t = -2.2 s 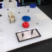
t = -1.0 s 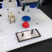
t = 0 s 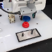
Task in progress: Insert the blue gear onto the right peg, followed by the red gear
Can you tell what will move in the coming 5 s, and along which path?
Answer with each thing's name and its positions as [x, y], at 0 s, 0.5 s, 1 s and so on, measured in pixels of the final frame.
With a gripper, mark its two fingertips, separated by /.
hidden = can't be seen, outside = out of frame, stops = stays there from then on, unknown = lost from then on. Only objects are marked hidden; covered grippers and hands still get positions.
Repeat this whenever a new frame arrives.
blue gear: [26, 19] [27, 19] [28, 18] [29, 16] [31, 16] [33, 18] [35, 23] [35, 28] [34, 29] [34, 29] [33, 29]
robot gripper: [22, 20]/[34, 18] [23, 21]/[32, 19] [24, 20]/[32, 18] [25, 18]/[34, 17] [26, 18]/[36, 16] [28, 20]/[39, 18] [29, 27]/[41, 24] [29, 32]/[41, 29] [29, 33]/[40, 30] [28, 32]/[40, 30] [27, 32]/[39, 30]

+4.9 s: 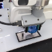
blue gear: [32, 29] [34, 28] [35, 27] [34, 28] [33, 29] [34, 29] [34, 29] [33, 29] [33, 29] [35, 29] [33, 31]
robot gripper: [27, 32]/[39, 30] [28, 31]/[40, 29] [30, 30]/[41, 28] [29, 31]/[40, 29] [27, 32]/[39, 30] [28, 32]/[40, 30] [29, 32]/[40, 30] [28, 33]/[40, 30] [28, 33]/[40, 30] [29, 33]/[41, 30] [27, 34]/[39, 31]

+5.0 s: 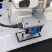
blue gear: [33, 31] [34, 29] [34, 29] [34, 29] [34, 29] [33, 29] [33, 30] [33, 30] [34, 29] [34, 29] [34, 30]
robot gripper: [27, 34]/[39, 31] [28, 33]/[40, 30] [28, 32]/[40, 30] [28, 33]/[40, 30] [28, 33]/[40, 30] [28, 33]/[40, 30] [28, 33]/[39, 30] [27, 33]/[39, 31] [28, 33]/[40, 30] [29, 32]/[41, 30] [28, 33]/[40, 31]

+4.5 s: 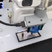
blue gear: [34, 29] [34, 30] [33, 30] [34, 30] [33, 30] [33, 32] [33, 33] [32, 33] stops
robot gripper: [29, 32]/[41, 30] [28, 33]/[40, 31] [28, 33]/[40, 31] [28, 33]/[40, 30] [28, 33]/[40, 31] [27, 35]/[39, 32] [27, 36]/[39, 34] [27, 35]/[41, 32] [26, 31]/[42, 28] [25, 26]/[40, 23] [22, 24]/[36, 21]

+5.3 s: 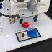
red gear: [26, 25] [26, 25] [26, 25] [26, 25] [26, 25] [26, 24] [28, 21] [30, 22] [32, 23] [33, 27] [32, 29]
robot gripper: [21, 24]/[35, 22] [21, 25]/[34, 23] [21, 26]/[34, 23] [19, 27]/[33, 25] [20, 27]/[31, 25] [23, 26]/[30, 25] [24, 24]/[32, 23] [26, 24]/[34, 23] [28, 26]/[37, 24] [29, 29]/[37, 28] [28, 31]/[37, 30]

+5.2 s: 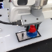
red gear: [32, 29] [32, 28] [32, 28] [33, 28] [35, 27] [35, 27] [34, 28] [34, 28] [35, 28] [35, 28] [35, 28]
robot gripper: [28, 31]/[37, 30] [28, 31]/[37, 29] [28, 31]/[37, 29] [29, 31]/[37, 29] [30, 30]/[39, 28] [31, 29]/[39, 28] [30, 30]/[38, 29] [30, 31]/[38, 29] [31, 30]/[40, 28] [31, 31]/[39, 29] [30, 31]/[39, 29]

